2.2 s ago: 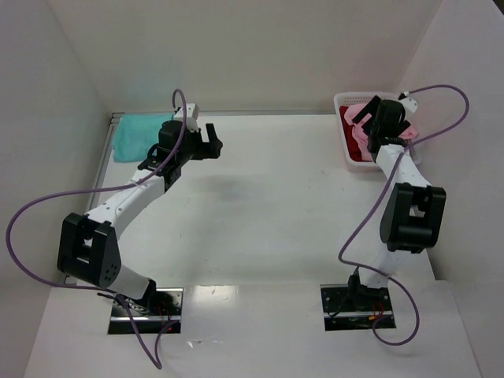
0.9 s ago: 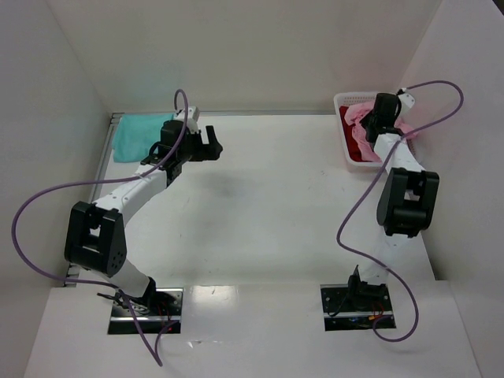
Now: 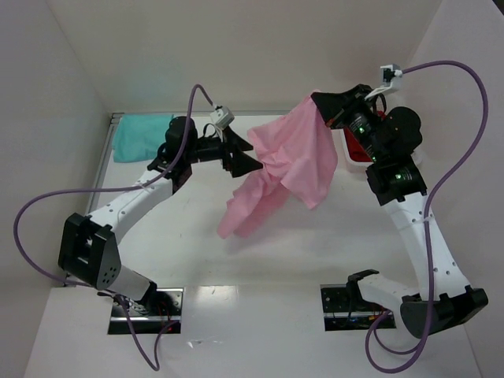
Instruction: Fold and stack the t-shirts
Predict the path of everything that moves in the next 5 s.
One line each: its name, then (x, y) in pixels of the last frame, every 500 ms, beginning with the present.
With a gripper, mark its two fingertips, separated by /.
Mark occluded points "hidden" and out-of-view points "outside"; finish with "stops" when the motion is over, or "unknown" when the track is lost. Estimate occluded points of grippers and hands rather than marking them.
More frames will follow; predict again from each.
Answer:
pink t-shirt: (285, 165) (294, 168) (300, 166) (300, 163) (299, 161) (288, 155) (261, 129) (254, 136) (260, 145) (252, 164) (254, 186)
robot's left gripper: (255, 149)/(264, 165) (282, 167)/(289, 184) (282, 172)/(298, 186) (269, 183)/(287, 196) (261, 188)/(279, 198) (260, 192)/(260, 192) (196, 104)/(196, 104) (170, 111)/(170, 111) (186, 120)/(186, 120) (183, 142)/(183, 142) (190, 171)/(191, 171)
robot's right gripper: (313, 93)/(313, 93) (304, 105)/(304, 105) (305, 106)/(305, 106) (308, 101)/(308, 101) (309, 102)/(309, 102) (315, 99)/(315, 99) (326, 92)/(326, 92) (335, 87)/(335, 87) (335, 99)/(335, 99) (323, 130)/(323, 130) (317, 153)/(317, 153)

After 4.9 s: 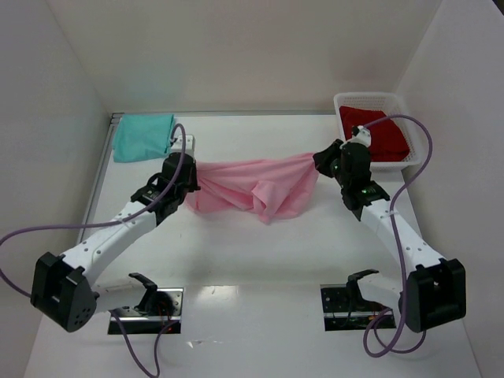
robot's left gripper: (191, 174)/(193, 174) (187, 178)/(206, 179) (190, 174)/(216, 175) (192, 171)/(218, 172) (194, 172)/(220, 174) (195, 172)/(220, 174) (196, 173)/(221, 175) (196, 173)/(221, 175) (201, 177)/(226, 180) (210, 174)/(233, 179) (212, 175)/(235, 181)
robot's right gripper: (315, 155)/(316, 156) (296, 160)/(315, 167) (279, 177)/(299, 181) (265, 201)/(282, 203) (273, 192)/(280, 193) (272, 201)/(289, 203) (267, 210)/(277, 211) (274, 196)/(274, 196) (268, 152)/(268, 152) (263, 152)/(270, 153) (263, 181)/(281, 182)

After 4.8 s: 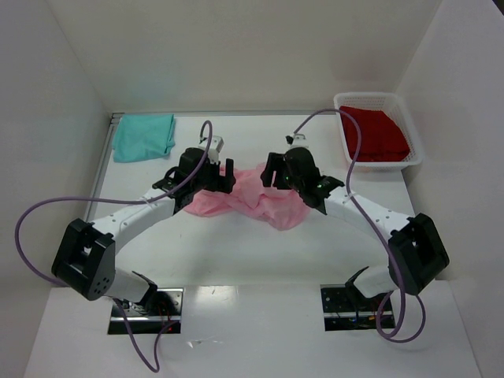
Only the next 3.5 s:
pink t-shirt: (254, 195) (254, 195) (254, 195) (254, 195) (254, 194) (255, 185) (257, 176) (261, 169)
robot's right gripper: (262, 176)/(279, 177) (265, 193)/(288, 195) (265, 197)/(282, 198) (263, 186)/(280, 187) (272, 178)/(272, 178) (273, 140)/(273, 140) (276, 126)/(276, 126) (284, 111)/(284, 111)

